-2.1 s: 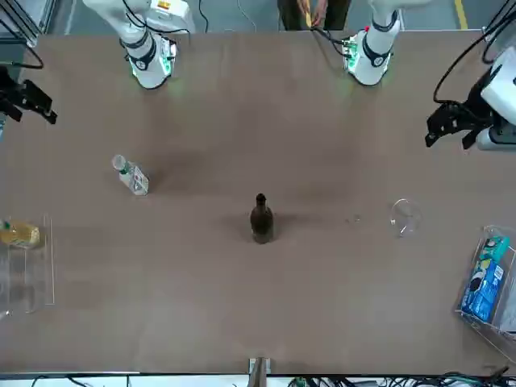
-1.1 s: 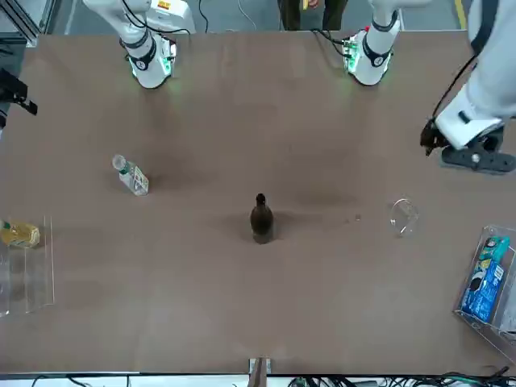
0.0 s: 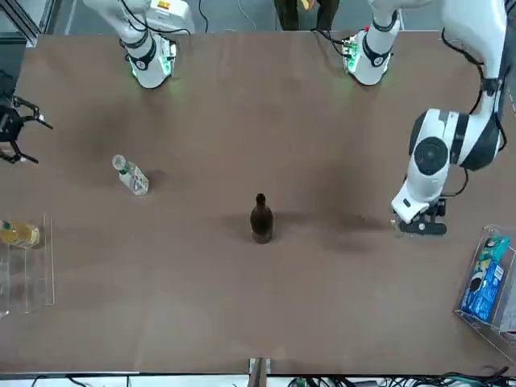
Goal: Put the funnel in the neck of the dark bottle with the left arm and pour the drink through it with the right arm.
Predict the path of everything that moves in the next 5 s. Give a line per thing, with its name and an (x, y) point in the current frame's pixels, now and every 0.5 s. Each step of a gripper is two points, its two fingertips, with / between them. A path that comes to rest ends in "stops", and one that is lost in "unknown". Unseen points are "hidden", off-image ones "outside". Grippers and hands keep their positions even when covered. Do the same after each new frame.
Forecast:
clear funnel: (404, 218) (405, 218) (405, 218) (397, 218) (388, 218) (344, 196) (291, 168) (277, 171) (271, 176) (267, 181) (267, 182)
left gripper: (52, 128)/(38, 162) (81, 149)/(72, 181) (106, 161)/(99, 191) (116, 164)/(111, 193) (123, 167)/(120, 194) (128, 167)/(126, 193) (134, 168)/(131, 193) (135, 169)/(133, 191) (136, 170)/(135, 190) (137, 172)/(136, 189) (129, 172)/(129, 190)
right gripper: (395, 220)/(415, 223) (396, 222)/(410, 225) (397, 223)/(404, 226) (399, 222)/(405, 224) (402, 220)/(407, 222) (360, 199)/(365, 200) (308, 173)/(312, 174) (293, 177)/(297, 178) (287, 182)/(291, 184) (282, 186)/(286, 188) (283, 187)/(287, 189)

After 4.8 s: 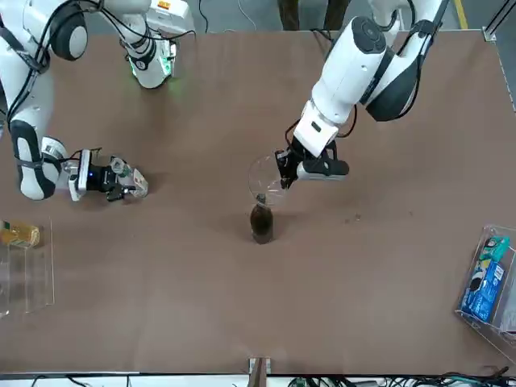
clear plastic drink bottle: (130, 178) (113, 179) (98, 173) (88, 165) (76, 154) (67, 141) (64, 126) (67, 114) (74, 107) (87, 106) (100, 107)
left gripper: (135, 173)/(135, 189) (119, 172)/(119, 191) (105, 166)/(104, 186) (96, 157)/(95, 179) (85, 145)/(84, 169) (75, 131)/(75, 157) (72, 114)/(69, 143) (77, 103)/(68, 132) (85, 95)/(71, 123) (99, 94)/(81, 117) (114, 95)/(92, 114)
right gripper: (282, 187)/(286, 189) (283, 188)/(287, 189) (282, 190)/(287, 192) (284, 191)/(293, 194) (300, 180)/(311, 187) (314, 169)/(327, 184) (314, 158)/(331, 190) (292, 166)/(298, 202) (276, 170)/(275, 210) (269, 171)/(268, 211) (264, 171)/(262, 212)

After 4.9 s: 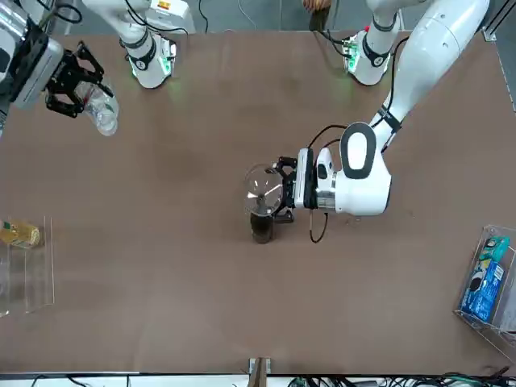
clear plastic drink bottle: (98, 106) (108, 108) (120, 109) (144, 107) (165, 107) (174, 106) (198, 108) (219, 128) (233, 138) (240, 141) (245, 137)
left gripper: (112, 95)/(90, 114) (121, 96)/(99, 113) (133, 97)/(111, 112) (156, 96)/(135, 110) (177, 96)/(156, 107) (186, 94)/(164, 106) (208, 96)/(187, 105) (228, 113)/(207, 120) (241, 122)/(222, 128) (248, 124)/(230, 129) (254, 122)/(235, 126)
right gripper: (264, 171)/(263, 212) (261, 170)/(260, 210) (259, 171)/(257, 208) (258, 178)/(257, 205) (257, 184)/(256, 204) (256, 187)/(256, 202) stops

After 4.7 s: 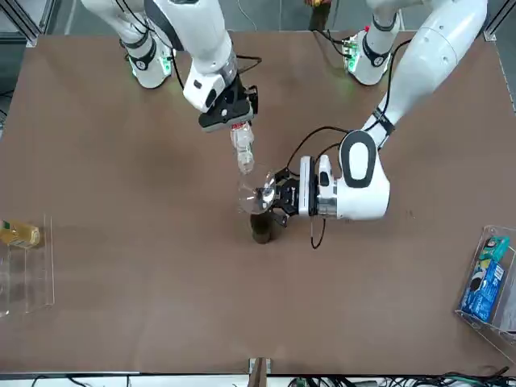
clear plastic drink bottle: (242, 141) (246, 135) (251, 129) (253, 130) (253, 134) (252, 134) (244, 136) (220, 137) (176, 167) (120, 196) (90, 205)
left gripper: (251, 124)/(232, 129) (255, 120)/(237, 124) (260, 115)/(242, 119) (262, 117)/(245, 120) (263, 122)/(246, 123) (262, 122)/(245, 124) (254, 122)/(234, 126) (228, 121)/(206, 127) (183, 150)/(161, 161) (128, 180)/(107, 199) (98, 192)/(82, 215)
right gripper: (256, 189)/(256, 203) (256, 189)/(256, 203) (256, 189)/(256, 203) (256, 189)/(256, 203) (256, 189)/(256, 203) (256, 189)/(256, 203) (257, 189)/(256, 207) (260, 189)/(259, 223) (283, 192)/(280, 233) (326, 198)/(325, 238) (365, 193)/(374, 229)

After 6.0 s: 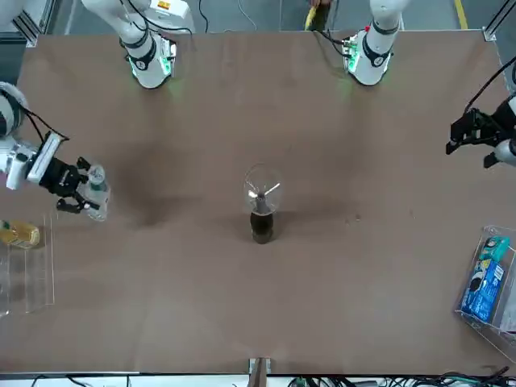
clear plastic drink bottle: (97, 193) (116, 179) (128, 171) (134, 171) stops
left gripper: (103, 187)/(98, 207) (122, 174)/(119, 192) (134, 167)/(132, 183) (139, 166)/(138, 182) (141, 167)/(140, 183) (142, 165)/(140, 186) (141, 162)/(138, 190) (137, 159)/(133, 191) (128, 155)/(123, 188) (113, 150)/(107, 180) (74, 149)/(70, 184)
right gripper: (447, 153)/(485, 167) (449, 140)/(488, 148) (452, 138)/(492, 143) (451, 143)/(491, 146) (451, 146)/(489, 146) (451, 149)/(489, 148) stops

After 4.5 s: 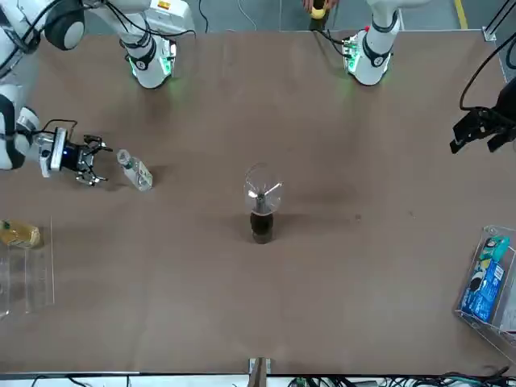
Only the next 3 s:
left gripper: (113, 150)/(107, 180) (74, 149)/(70, 184) (42, 144)/(30, 175) (31, 143)/(6, 161) (37, 137)/(2, 141) (50, 123)/(14, 123) (56, 117)/(20, 116)

